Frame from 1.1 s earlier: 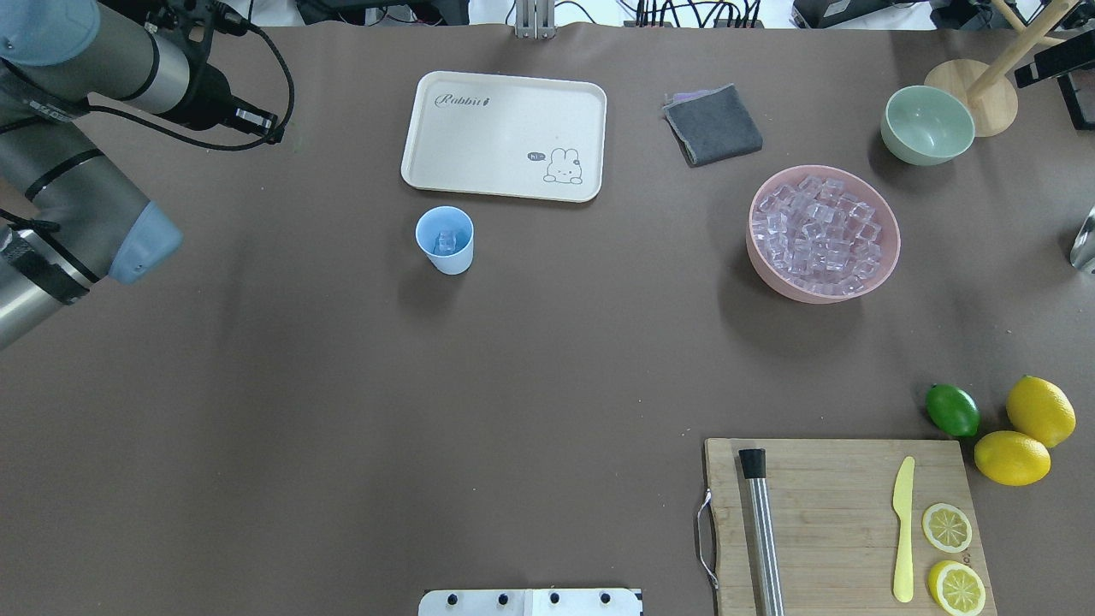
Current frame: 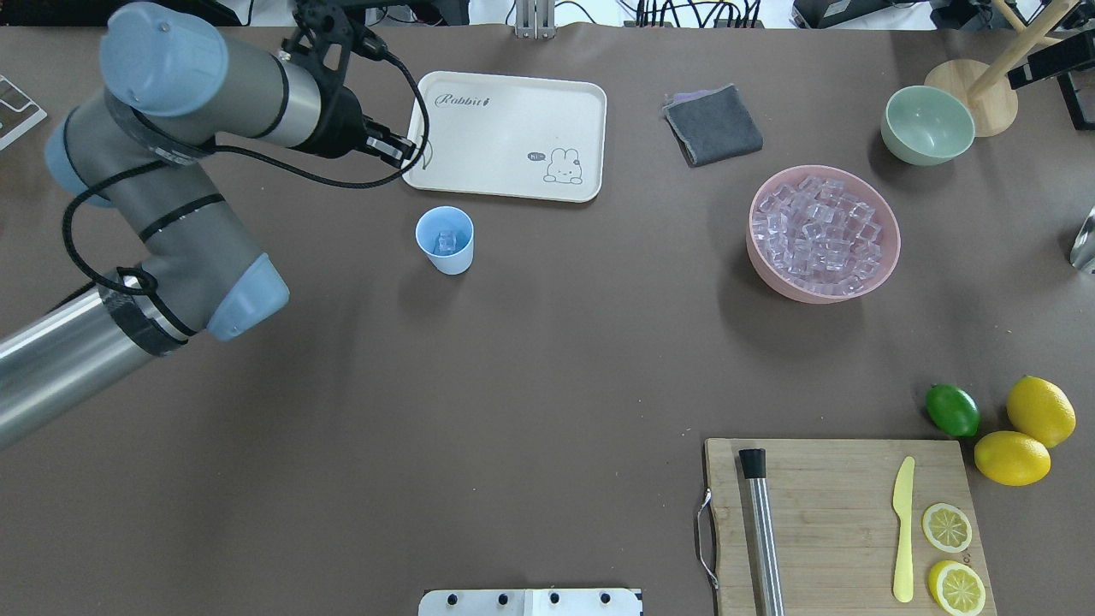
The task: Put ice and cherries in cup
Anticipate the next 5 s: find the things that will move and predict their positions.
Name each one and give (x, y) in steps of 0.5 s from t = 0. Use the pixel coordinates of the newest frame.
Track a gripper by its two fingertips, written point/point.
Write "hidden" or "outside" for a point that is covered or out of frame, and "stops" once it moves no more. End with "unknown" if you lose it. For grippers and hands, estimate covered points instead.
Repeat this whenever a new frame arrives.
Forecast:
dark red cherry: (412, 156) (440, 201) (442, 224) (442, 238) (443, 250) stops
robot's left gripper: (398, 144)/(406, 149) (435, 184)/(443, 189) (440, 207)/(447, 212) (430, 206)/(451, 221) (371, 158)/(421, 187) (219, 73)/(279, 91) (44, 25)/(114, 27) outside/(18, 12) outside outside outside
robot's right gripper: (1012, 80)/(1074, 64) (1014, 81)/(1076, 65) (1018, 82)/(1080, 66) (1019, 82)/(1082, 66) (1018, 82)/(1081, 67) (1015, 81)/(1077, 66) (994, 91)/(1057, 77) (1035, 126)/outside (1069, 152)/outside (1073, 149)/outside (1076, 145)/outside

